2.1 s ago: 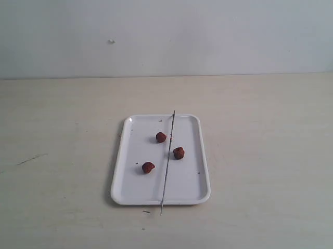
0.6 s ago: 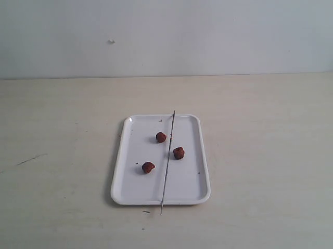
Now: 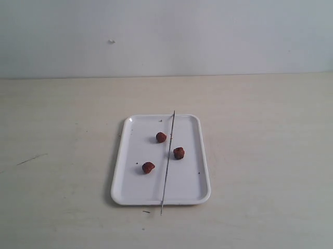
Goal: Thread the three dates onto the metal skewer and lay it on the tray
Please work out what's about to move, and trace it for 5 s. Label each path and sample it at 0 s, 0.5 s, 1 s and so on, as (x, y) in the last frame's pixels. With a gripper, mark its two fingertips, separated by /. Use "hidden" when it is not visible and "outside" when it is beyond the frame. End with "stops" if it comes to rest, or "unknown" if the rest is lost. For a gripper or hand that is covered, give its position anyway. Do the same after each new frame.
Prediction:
thin metal skewer: (168, 163) (168, 163) (168, 163) (168, 163) (168, 163) (168, 163) (168, 163) (168, 163) (166, 163) (178, 154) (215, 131)
robot's right gripper: outside (210, 170)/(210, 170) (152, 157)/(152, 157) (165, 163)/(165, 163) (166, 183)/(166, 183) (153, 175)/(166, 176) (159, 174)/(173, 174) (157, 180)/(170, 180) (157, 182)/(168, 183) (159, 185)/(161, 185) (166, 160)/(167, 161)

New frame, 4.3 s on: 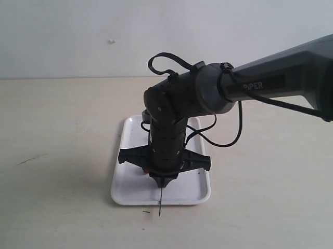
thin metal skewer: (164, 163) (200, 140) (237, 117) (273, 94) (271, 103) (269, 77) (284, 39) (278, 48) (265, 65) (260, 72) (259, 73)
robot's left gripper: outside outside outside outside outside outside outside (38, 50)/(48, 54) (111, 98)/(107, 126) (134, 137)/(119, 160) (148, 147)/(131, 167)
robot's right gripper: (160, 185)/(161, 185) (162, 180)/(163, 181) (183, 121)/(184, 121) (283, 124)/(285, 124) (305, 152)/(306, 151) (259, 97)/(260, 96) (285, 58)/(286, 58) (297, 66)/(298, 65) (268, 102)/(269, 102) stops

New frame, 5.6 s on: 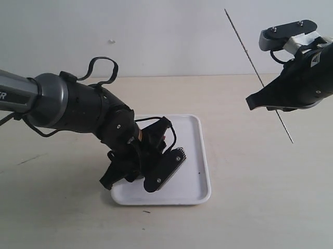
thin metal skewer: (259, 76) (259, 75) (258, 75) (258, 74) (258, 73) (258, 72) (254, 80) (245, 101) (234, 123) (199, 143) (188, 143)
dark red date: hidden hidden hidden hidden hidden hidden (162, 130) hidden hidden (136, 58) (140, 58)
robot's left gripper: (160, 158)/(142, 177) (159, 160)/(145, 175) (157, 162)/(144, 176) (156, 163)/(144, 176) (155, 164)/(145, 174) (160, 156)/(153, 167) (148, 88)/(154, 99) (125, 66)/(136, 66) (126, 68)/(136, 62) (126, 60)/(135, 52) (134, 62)/(143, 54)
robot's right gripper: (267, 105)/(268, 105) (267, 105)/(268, 105) (267, 104)/(268, 104) (266, 104)/(267, 103) (266, 103)/(267, 103) (266, 102)/(267, 102) (265, 102)/(266, 102) (251, 126)/(252, 126) (241, 152)/(242, 152) (208, 184)/(208, 184) (199, 172)/(200, 172)

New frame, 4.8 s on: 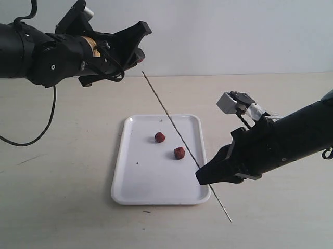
thin metal skewer: (187, 146) (189, 137) (189, 142) (188, 146) (186, 144) (184, 142) (183, 141) (183, 136) (183, 127) (178, 92) (179, 83)
dark red date: (138, 58) (143, 59) (143, 59) (143, 60) (141, 61) (140, 62) (143, 64) (150, 67) (159, 71) (170, 75) (178, 83)
robot's left gripper: (134, 62)/(143, 54) (139, 63)/(148, 56) (139, 63)/(149, 56) (141, 63)/(150, 56) (143, 63)/(153, 57) (135, 66)/(144, 60) (139, 66)/(149, 60) (149, 72)/(159, 67) (156, 74)/(166, 68) (168, 77)/(179, 72) (160, 82)/(187, 72)
robot's right gripper: (197, 178)/(198, 178) (198, 168)/(198, 168) (198, 170)/(198, 170) (198, 178)/(198, 178) (193, 177)/(194, 177) (193, 173)/(193, 172) (191, 172)/(192, 172) (190, 169)/(191, 169) (189, 153)/(189, 153) (182, 117)/(182, 117) (182, 113)/(182, 113)

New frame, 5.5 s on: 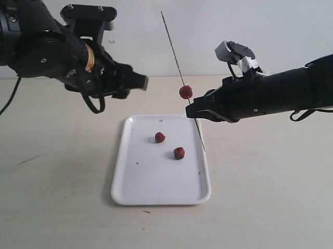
thin metal skewer: (183, 81) (191, 94) (205, 104) (206, 104) (206, 104) (206, 104) (206, 104) (207, 104) (207, 104) (207, 104) (205, 106)
dark red date: (186, 92) (195, 105) (207, 113) (209, 114) (209, 114) (209, 113) (209, 113) (209, 113) (209, 113) (209, 113) (208, 116)
dark red date: (160, 137) (160, 137) (160, 137) (160, 137) (160, 137) hidden hidden hidden hidden hidden (160, 72)
robot's left gripper: (94, 86)/(126, 92) (119, 81)/(141, 75) (140, 110)/(158, 125) (153, 122)/(170, 137) (152, 129)/(169, 145) (153, 134)/(169, 149) (156, 136)/(166, 146) (156, 137)/(165, 146) (157, 138)/(165, 145) (155, 138)/(164, 145) (165, 101)/(174, 96)
robot's right gripper: (187, 112)/(188, 112) (200, 123)/(200, 123) (210, 130)/(211, 130) stops

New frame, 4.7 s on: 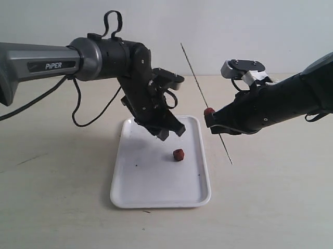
thin metal skewer: (207, 104) (204, 108) (200, 125) (189, 123) (189, 118) (189, 118) (189, 118) (190, 117) (191, 117) (193, 118) (193, 121)
dark red date: (209, 113) (207, 117) (203, 133) (193, 131) (193, 128) (193, 128) (194, 128) (194, 127) (195, 127) (197, 128) (197, 130)
dark red date: hidden (160, 72) (148, 45) (150, 49) (155, 52) (155, 52) (150, 50) (154, 51) (158, 53) (159, 54) (155, 53)
robot's left gripper: (156, 134)/(166, 139) (160, 77)/(166, 69) (149, 51)/(153, 40) (151, 54)/(156, 44) (156, 58)/(162, 48) (156, 57)/(161, 47) (150, 54)/(155, 44) (153, 55)/(158, 45) (159, 58)/(164, 48) (161, 60)/(166, 50) (151, 56)/(156, 47)
robot's right gripper: (212, 130)/(213, 130) (210, 134)/(211, 134) (206, 149)/(207, 149) (197, 148)/(197, 148) (197, 144)/(197, 144) (197, 144)/(198, 144) (197, 144)/(198, 144) (197, 144)/(198, 143) (197, 143)/(198, 143) (197, 140)/(198, 140) (202, 148)/(202, 148)

